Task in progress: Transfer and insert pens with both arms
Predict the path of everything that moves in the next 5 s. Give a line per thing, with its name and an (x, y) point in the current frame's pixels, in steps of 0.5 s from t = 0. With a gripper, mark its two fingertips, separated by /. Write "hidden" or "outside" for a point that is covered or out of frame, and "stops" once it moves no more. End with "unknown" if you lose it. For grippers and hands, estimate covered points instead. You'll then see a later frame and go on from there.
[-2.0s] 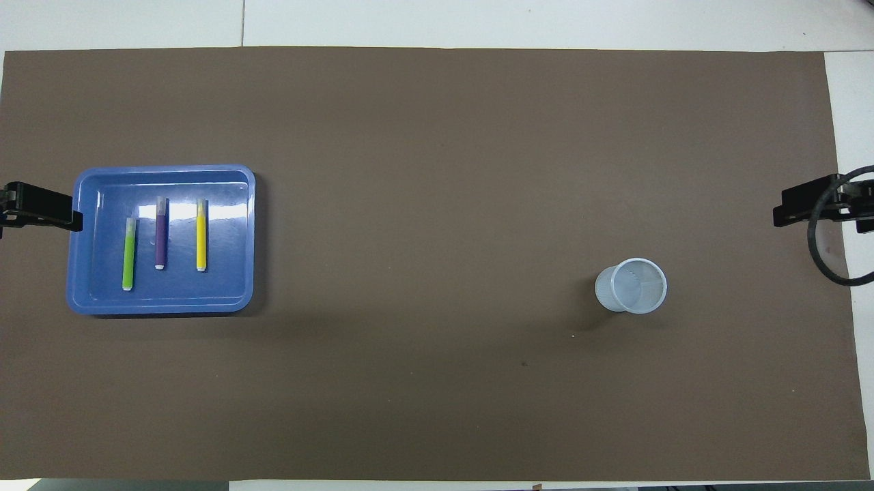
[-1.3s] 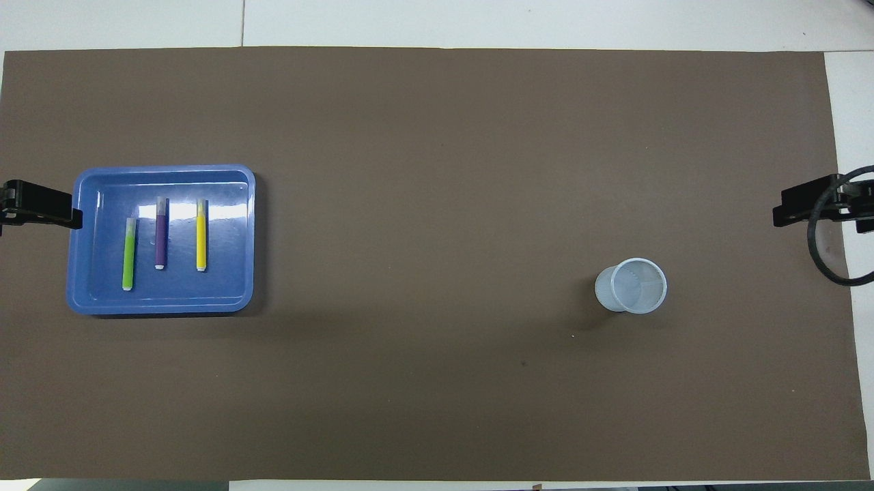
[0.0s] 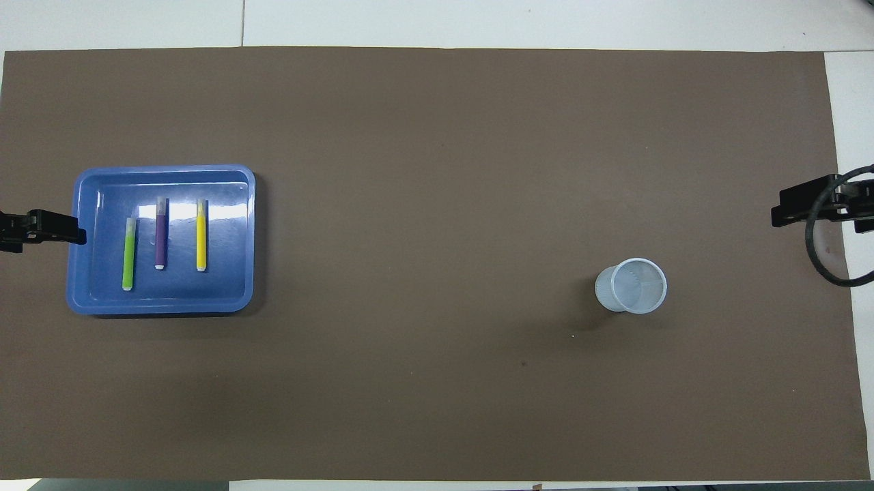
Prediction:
green pen: (130, 254) (130, 254) (130, 254) (130, 254) (129, 254) (119, 248) (100, 238) (114, 229) (205, 224) (325, 239) (439, 267)
robot's left gripper: (77, 236)/(18, 244) (123, 239)/(74, 242) (137, 241)/(96, 240) (143, 241)/(110, 240) (136, 242)/(122, 241) (131, 240)/(123, 239) (107, 225)/(98, 225) (109, 207)/(100, 212) (189, 200)/(183, 211) (319, 233)/(316, 245) (431, 264)/(431, 276)
robot's right gripper: (858, 223)/(780, 217) (858, 223)/(780, 217) (858, 223)/(780, 217) (853, 223)/(775, 217) (852, 222)/(774, 217) (852, 222)/(774, 217) (852, 222)/(774, 217) (852, 222)/(774, 217) (852, 222)/(774, 217) (849, 222)/(771, 217) (711, 232)/(643, 238)

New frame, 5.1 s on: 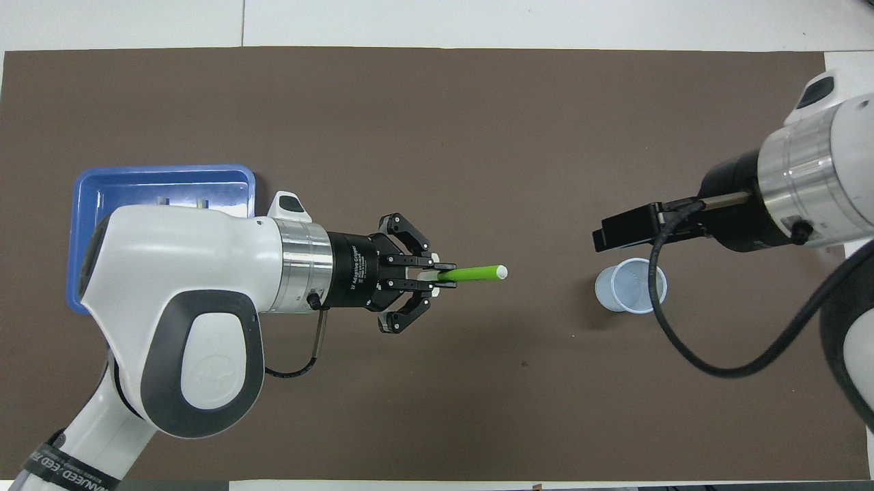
green pen: (464, 274) (485, 272) (471, 280) (471, 279) (469, 278) (468, 275) (475, 269) (527, 249) (603, 234) (651, 242) (650, 268)
robot's left gripper: (451, 267)/(451, 279) (475, 268)/(477, 280) (471, 270)/(473, 282) (471, 270)/(473, 282) (468, 267)/(470, 279) (467, 266)/(470, 278) (466, 264)/(469, 278) (454, 240)/(469, 310) (413, 218)/(432, 285) (371, 238)/(373, 304) (293, 220)/(284, 281)
robot's right gripper: (661, 232)/(595, 240) (607, 232)/(552, 221) (520, 276)/(462, 268) (520, 281)/(468, 273) (510, 270)/(482, 265) (509, 267)/(486, 263) (507, 264)/(496, 262) (548, 243)/(538, 242) (635, 218)/(624, 222) (674, 230)/(663, 236) (670, 255)/(660, 260)

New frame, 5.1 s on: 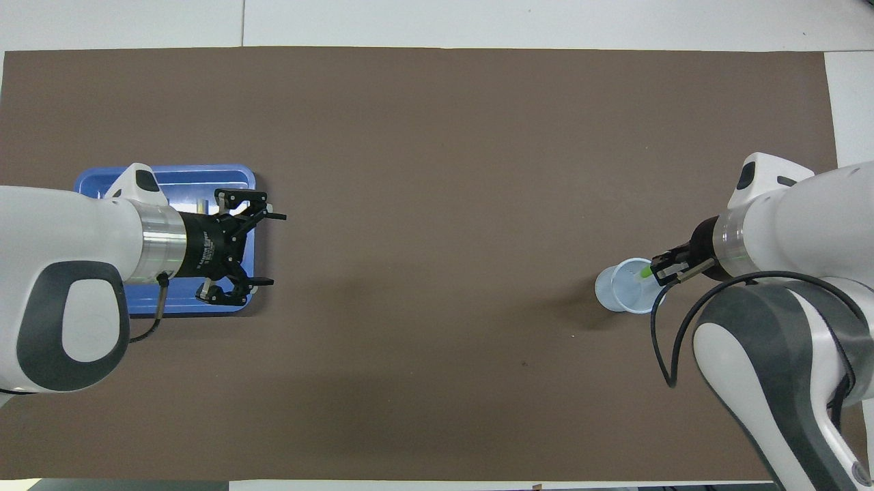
green pen: (649, 271) (636, 277) (627, 273) (628, 273) hidden hidden hidden (628, 273) stops
purple pen: hidden (161, 233) (161, 233) (161, 233) (161, 233) (161, 233) (154, 232) (170, 240) (244, 253) (297, 251) (321, 266)
robot's left gripper: (280, 217)/(269, 276) (207, 223)/(172, 265) (175, 221)/(130, 242) (170, 220)/(123, 228) (177, 221)/(139, 227) (163, 223)/(155, 225) (158, 220)/(150, 222) (157, 233)/(149, 238) (247, 243)/(241, 253) (304, 245)/(302, 257) (325, 271)/(323, 284)
robot's right gripper: (668, 257)/(658, 262) (662, 262)/(647, 270) (693, 231)/(639, 259) (635, 229)/(583, 236) (523, 260)/(470, 239) (477, 269)/(424, 240) (455, 287)/(401, 258) (447, 295)/(391, 267) (433, 298)/(378, 266) (403, 311)/(348, 282) (385, 299)/(347, 281)

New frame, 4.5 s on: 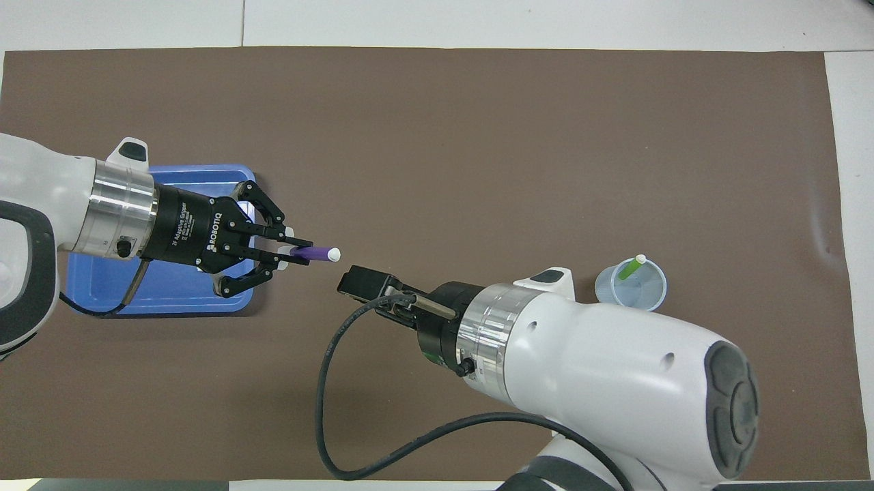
purple pen: (302, 251) (322, 268) (339, 281) (338, 278) (394, 276) (501, 278) (622, 286) (651, 289) (651, 289) (646, 286) (637, 284)
robot's left gripper: (306, 245)/(304, 257) (326, 272)/(323, 285) (337, 272)/(335, 285) (337, 270)/(335, 283) (341, 258)/(337, 285) (307, 220)/(301, 291) (258, 208)/(243, 274) (190, 212)/(151, 260) (163, 232)/(106, 242) (199, 223)/(149, 224) (215, 228)/(168, 230)
robot's right gripper: (400, 312)/(346, 283) (385, 298)/(347, 280) (378, 282)/(343, 264) (367, 276)/(353, 270) (373, 277)/(362, 272) (527, 266)/(515, 264) (652, 275)/(639, 277) (669, 286)/(657, 288) (667, 278)/(656, 281) (669, 272)/(658, 275) (653, 273)/(643, 276)

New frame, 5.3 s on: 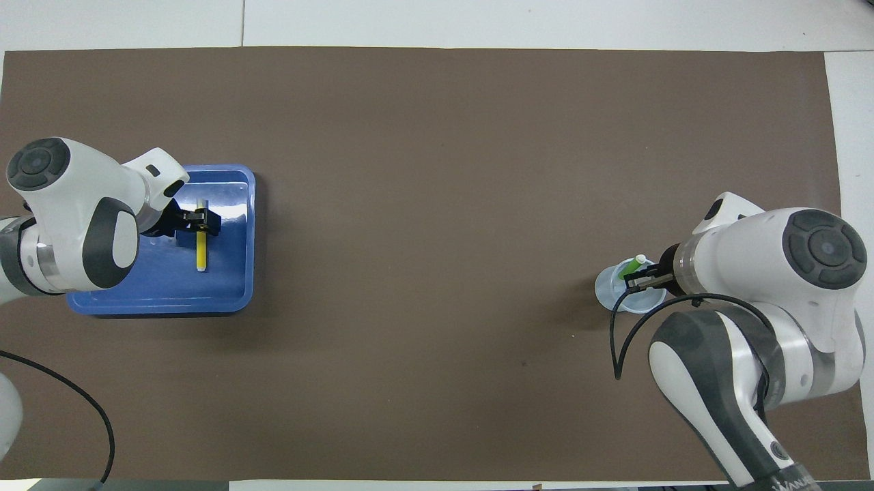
yellow pen: (201, 235) (200, 234) (192, 233) (178, 236) (254, 249) (361, 267) (379, 267) (385, 266) (389, 265) stops
robot's left gripper: (214, 228)/(172, 230) (205, 228)/(197, 228) (195, 224)/(186, 224) (179, 222)/(170, 227) (247, 238)/(241, 250) (363, 261)/(362, 274) (392, 261)/(393, 274) stops
robot's right gripper: (647, 275)/(637, 277) (646, 275)/(636, 278) (664, 277)/(622, 288) (675, 270)/(627, 282) (615, 253)/(563, 253) (515, 258)/(473, 218) (421, 293)/(381, 269) (433, 272)/(400, 255) (434, 263)/(409, 250) (435, 259)/(412, 247) (428, 255)/(419, 250)

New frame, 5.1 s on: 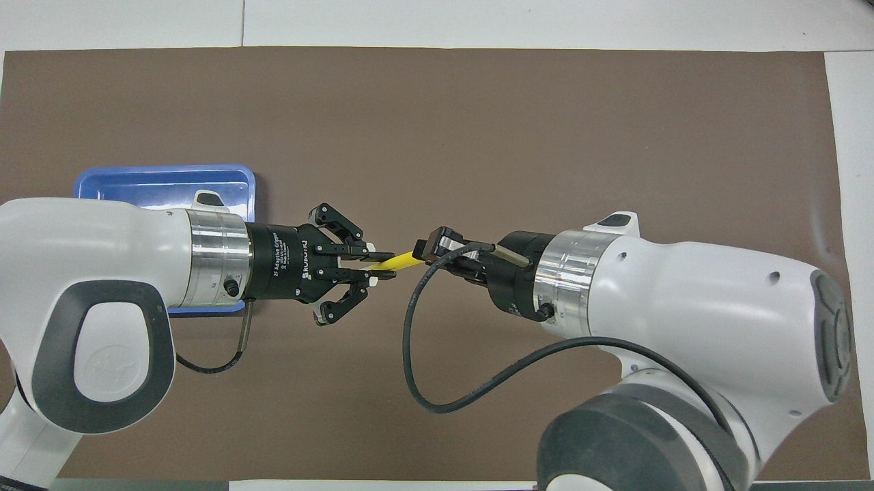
yellow pen: (396, 263) (491, 264) (585, 269) (658, 281) (642, 288) (635, 292) stops
robot's left gripper: (389, 257)/(390, 270) (379, 230)/(386, 283) (356, 210)/(368, 280) (309, 183)/(328, 251) (265, 163)/(288, 229) (253, 177)/(259, 246) (188, 197)/(152, 251) (115, 201)/(50, 233) (84, 237)/(7, 247) (85, 221)/(9, 224) (92, 235)/(14, 233)
robot's right gripper: (429, 254)/(419, 249) (484, 245)/(474, 242) (636, 243)/(624, 247) (671, 255)/(661, 262) (654, 265)/(645, 271) (667, 258)/(632, 283) (747, 244)/(684, 286) (804, 246)/(734, 288) (822, 254)/(742, 280) (838, 229)/(764, 244) (837, 228)/(761, 243)

